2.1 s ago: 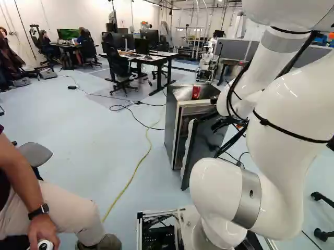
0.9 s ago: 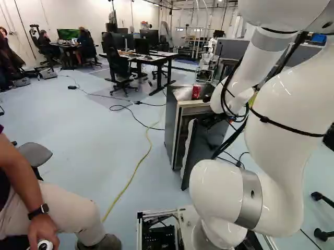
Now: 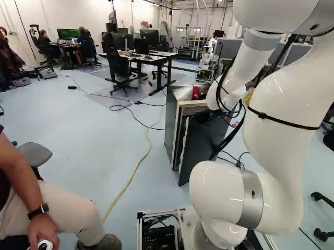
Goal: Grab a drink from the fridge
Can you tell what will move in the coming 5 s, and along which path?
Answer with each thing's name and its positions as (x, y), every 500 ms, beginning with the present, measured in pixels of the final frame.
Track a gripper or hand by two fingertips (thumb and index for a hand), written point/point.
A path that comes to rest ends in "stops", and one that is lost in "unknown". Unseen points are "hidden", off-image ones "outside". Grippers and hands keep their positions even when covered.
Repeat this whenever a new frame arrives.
black mini fridge door: (204, 144) (203, 142) (203, 140) (202, 139) (202, 137) stops
human hand: (34, 249)/(55, 248) (34, 249)/(55, 248) (34, 249)/(55, 248) (34, 249)/(55, 248) (34, 249)/(55, 248) (32, 249)/(55, 248) (27, 249)/(55, 248) (25, 249)/(55, 248) (25, 249)/(55, 248) (31, 249)/(56, 248) (32, 249)/(56, 248)
robot's right gripper: (204, 126)/(222, 119) (201, 124)/(219, 117) (199, 122)/(217, 115) (197, 120)/(214, 114) (194, 118)/(212, 113) (193, 117)/(210, 112) (192, 116)/(209, 111) (193, 119)/(210, 113) (193, 120)/(212, 115) (192, 112)/(212, 109) (189, 99)/(209, 98)

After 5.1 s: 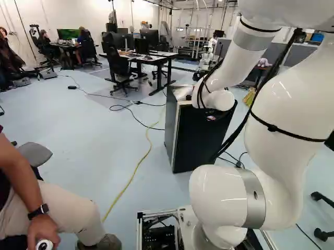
robot's right gripper: (189, 97)/(210, 97) (189, 96)/(208, 96) (187, 93)/(206, 93) (187, 90)/(205, 91) (187, 89)/(205, 89) (191, 88)/(200, 88) (193, 85)/(199, 85) (193, 82)/(200, 82) (192, 82)/(199, 82) (189, 85)/(196, 85) (185, 90)/(192, 90)

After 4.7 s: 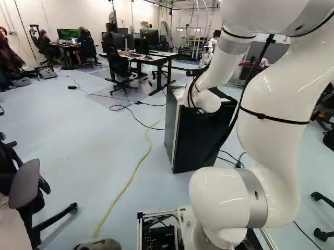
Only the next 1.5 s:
robot's right gripper: (188, 86)/(195, 86) (183, 93)/(191, 93) (181, 102)/(189, 102) (179, 109)/(188, 108)

